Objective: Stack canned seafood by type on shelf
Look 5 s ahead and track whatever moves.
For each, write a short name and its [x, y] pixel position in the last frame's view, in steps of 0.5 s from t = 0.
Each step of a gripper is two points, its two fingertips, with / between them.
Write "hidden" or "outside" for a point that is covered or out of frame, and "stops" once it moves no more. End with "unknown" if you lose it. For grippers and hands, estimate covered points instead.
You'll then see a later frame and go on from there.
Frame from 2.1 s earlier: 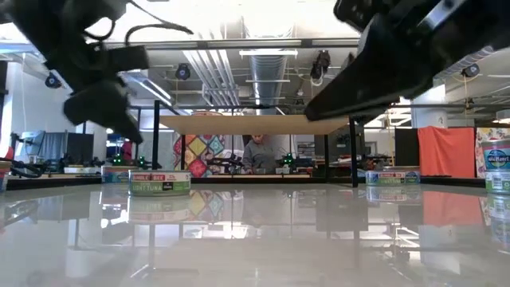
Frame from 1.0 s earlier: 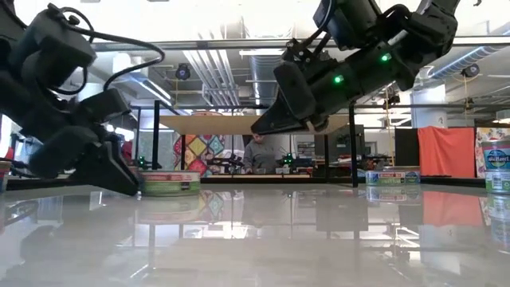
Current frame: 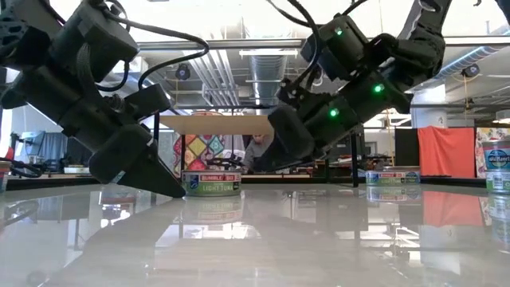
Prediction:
green Bumble Bee tuna can: [212, 183] [218, 183] [235, 183] [249, 184] [254, 184] [254, 184] [254, 184] [255, 183] [238, 147] [208, 87] [199, 73]
robot's left gripper: [175, 194]/[178, 205] [191, 190]/[199, 203] [216, 187]/[229, 199] [232, 183]/[248, 194] [231, 188]/[251, 195] [232, 196]/[259, 204] [236, 190]/[263, 199] [238, 188]/[264, 193] [221, 162]/[244, 159] [198, 89]/[205, 72] [191, 81]/[200, 75]
robot's right gripper: [256, 170]/[265, 170] [257, 170]/[269, 169] [253, 177]/[263, 177] [253, 177]/[263, 178] [266, 187]/[276, 185] [277, 193]/[286, 191] [272, 190]/[282, 189] [277, 193]/[286, 191] [281, 188]/[287, 186] [266, 148]/[272, 149] [261, 144]/[267, 147]

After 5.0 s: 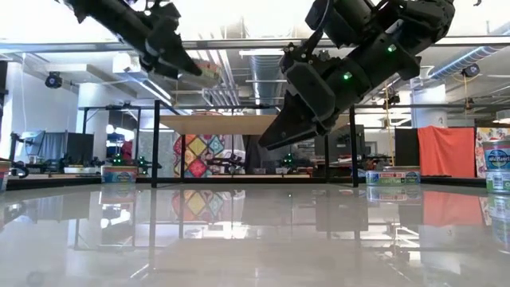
green Bumble Bee tuna can: [199, 73] [200, 104] [197, 112] stops
robot's left gripper: [191, 81]/[200, 75] [190, 101]/[199, 104] [186, 111]/[195, 121] [192, 104]/[199, 108] [190, 107]/[198, 114] [189, 108]/[199, 113] [187, 109]/[200, 113] [187, 107]/[197, 109] [185, 107]/[194, 111] [191, 87]/[202, 87] [194, 98]/[206, 105]
robot's right gripper: [261, 144]/[267, 147] [270, 152]/[274, 154] [271, 154]/[275, 155] [271, 154]/[275, 155] [271, 154]/[275, 155] [271, 154]/[275, 155] [271, 154]/[275, 155] [272, 155]/[275, 155] stops

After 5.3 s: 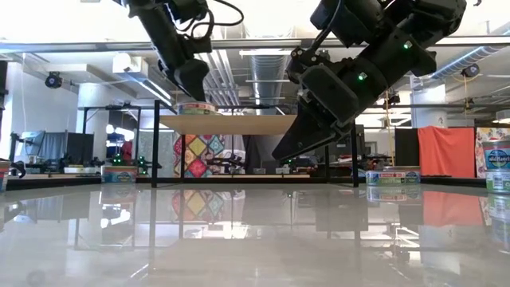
blue Wild Planet salmon can: [508, 155] [508, 155] [508, 155] [508, 155] [508, 155] [508, 155] [476, 154] [434, 152] [417, 151] stops
green Bumble Bee tuna can: [508, 183] [508, 183] [508, 183] [508, 183] [508, 183] [508, 183] [479, 184] [437, 184] [421, 184] stops
robot's left gripper: [192, 96]/[203, 104] [193, 94]/[205, 101] [205, 52]/[213, 36] [183, 50]/[162, 20] [200, 63]/[193, 35] [229, 73]/[228, 51] [236, 70]/[237, 51] [231, 82]/[232, 66] [227, 91]/[228, 73] stops
robot's right gripper: [276, 157]/[279, 159] [276, 157]/[279, 159] [298, 91]/[302, 94] [400, 94]/[400, 96] [495, 113]/[496, 113] outside [421, 131]/[421, 131] [426, 102]/[426, 102] [461, 136]/[460, 135] [457, 124]/[456, 117] [424, 126]/[440, 137]

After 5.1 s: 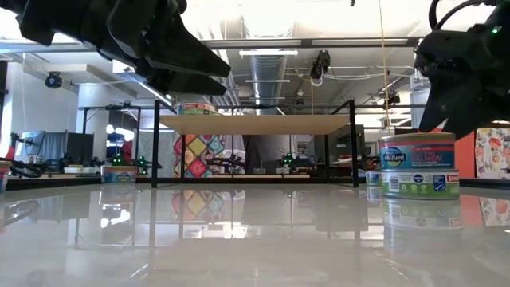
blue Wild Planet salmon can: [417, 151] [388, 149] [381, 150] [393, 145] [394, 144] [394, 144] [383, 145] [372, 141] [361, 136] [304, 159] [248, 182]
green Bumble Bee tuna can: [421, 184] [392, 185] [384, 186] [394, 188] [395, 188] [395, 188] [386, 188] [380, 187] [375, 186] stops
robot's left gripper: [225, 91]/[229, 72] [263, 133]/[281, 132] [300, 171]/[336, 187] [312, 179]/[350, 194] [298, 165]/[330, 182] [298, 135]/[326, 136] [316, 147]/[341, 141] [340, 138]/[367, 131] [332, 132]/[356, 125] [284, 134]/[296, 133] [225, 170]/[231, 183]
robot's right gripper: [425, 133]/[440, 144] [404, 124]/[410, 137] [406, 137]/[409, 146] [391, 127]/[391, 137] [400, 103]/[392, 113] [479, 129]/[444, 137] [438, 158]/[413, 151] [407, 139]/[390, 134] [384, 116]/[370, 116] [325, 124]/[321, 123] [282, 167]/[281, 155]

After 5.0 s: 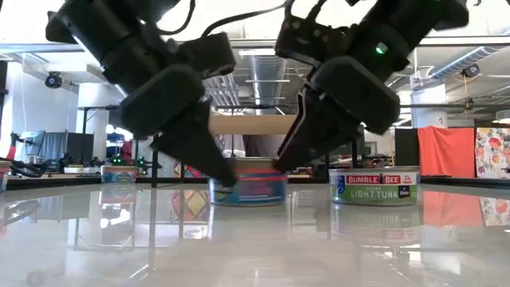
blue Wild Planet salmon can: [248, 182] [243, 181] [243, 181] hidden hidden [255, 180] stops
green Bumble Bee tuna can: [375, 186] [375, 186] [375, 186] [383, 189] [407, 190] [438, 189] [460, 193] [469, 196] [465, 198] [444, 182] [340, 103]
robot's left gripper: [225, 170]/[231, 183] [179, 139]/[182, 154] [164, 134]/[177, 134] [259, 171]/[306, 137] [283, 206]/[345, 220] [322, 205]/[375, 230] [347, 202]/[402, 223] [390, 206]/[478, 229] [413, 195]/outside [417, 191]/outside [359, 127]/[424, 130]
robot's right gripper: [282, 167]/[281, 155] [325, 164]/[314, 151] [397, 160]/[380, 154] [407, 176]/[386, 176] outside/[438, 162] outside/[463, 173] outside/[465, 144] outside/[469, 169] [488, 186]/[438, 170] [480, 185]/[431, 168] [446, 129]/[407, 124]

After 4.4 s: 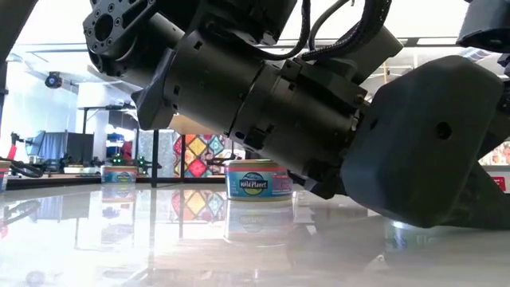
green Bumble Bee tuna can: [465, 198] [361, 119] [257, 41] [207, 51] [197, 77] [198, 92] [200, 97] [202, 100] [203, 102] [205, 104] [206, 106]
robot's left gripper: [417, 191]/outside [384, 151]/[466, 157] [242, 51]/[263, 46] [193, 52]/[211, 43] [187, 90]/[203, 85] [203, 104]/[217, 97] [202, 102]/[210, 96] [199, 107]/[206, 102] [202, 108]/[208, 101] [203, 111]/[209, 106] [202, 115]/[209, 110]
robot's right gripper: [480, 186]/[431, 168] [466, 154]/[420, 145] [395, 73]/[368, 72] [324, 78]/[307, 79] [256, 84]/[256, 86] [232, 62]/[233, 62] [211, 77]/[211, 77] [203, 83]/[203, 83] [203, 82]/[203, 82] [205, 90]/[205, 90] [205, 96]/[205, 97]

